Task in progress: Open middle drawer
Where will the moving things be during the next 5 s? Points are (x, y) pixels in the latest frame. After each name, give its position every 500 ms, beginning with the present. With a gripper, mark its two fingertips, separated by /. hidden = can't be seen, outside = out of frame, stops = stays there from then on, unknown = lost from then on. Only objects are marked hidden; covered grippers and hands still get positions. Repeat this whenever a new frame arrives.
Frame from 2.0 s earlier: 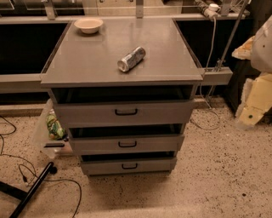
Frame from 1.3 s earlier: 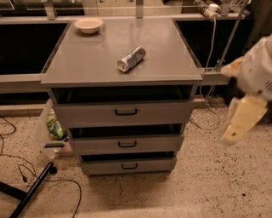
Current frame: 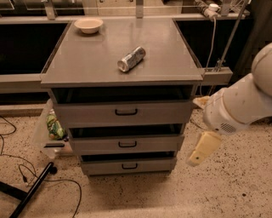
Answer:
robot gripper: (194, 101)/(191, 164) (179, 111)/(175, 171) (164, 122)/(159, 178) (157, 127)/(153, 181) (150, 133)/(148, 184) (147, 135)/(145, 183) (145, 138)/(142, 182) (149, 131)/(143, 174) (152, 127)/(145, 168) (151, 126)/(144, 165) (151, 125)/(144, 161)

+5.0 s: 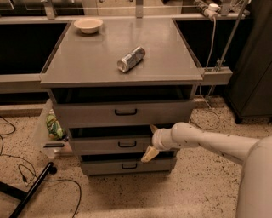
grey drawer with black handle: (127, 141) (127, 141) (127, 142) (127, 143) (127, 146) stops
robot gripper: (151, 125)/(144, 161) (151, 126)/(144, 161) (151, 130)/(144, 165) (151, 134)/(146, 171) (146, 143)/(144, 179) (146, 140)/(144, 176) (148, 132)/(143, 169) (148, 131)/(143, 167) (151, 135)/(146, 171) (152, 137)/(146, 171) (153, 139)/(147, 173)

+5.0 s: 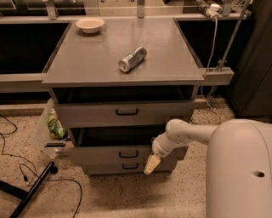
grey drawer with black handle: (128, 146) (128, 147) (128, 148) (128, 149) (128, 150) (128, 151) (128, 152) (128, 153) (128, 154) (128, 156) (128, 160)
robot gripper: (153, 139)/(147, 173) (152, 140)/(146, 175) (152, 143)/(146, 178) (152, 144)/(146, 179) (152, 146)/(146, 181) (152, 148)/(146, 183) (152, 149)/(146, 186) (151, 152)/(145, 189) (151, 154)/(146, 190) (151, 157)/(146, 193) (151, 163)/(146, 200)

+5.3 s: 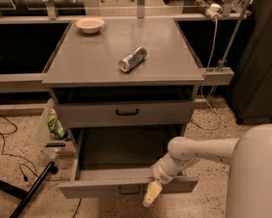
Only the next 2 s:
grey drawer with black handle: (128, 163) (128, 164) (128, 165) (128, 169) (128, 172)
robot gripper: (152, 167)/(146, 205) (152, 169)/(146, 206) (152, 174)/(147, 211) (152, 180)/(148, 214) (151, 187)/(148, 216)

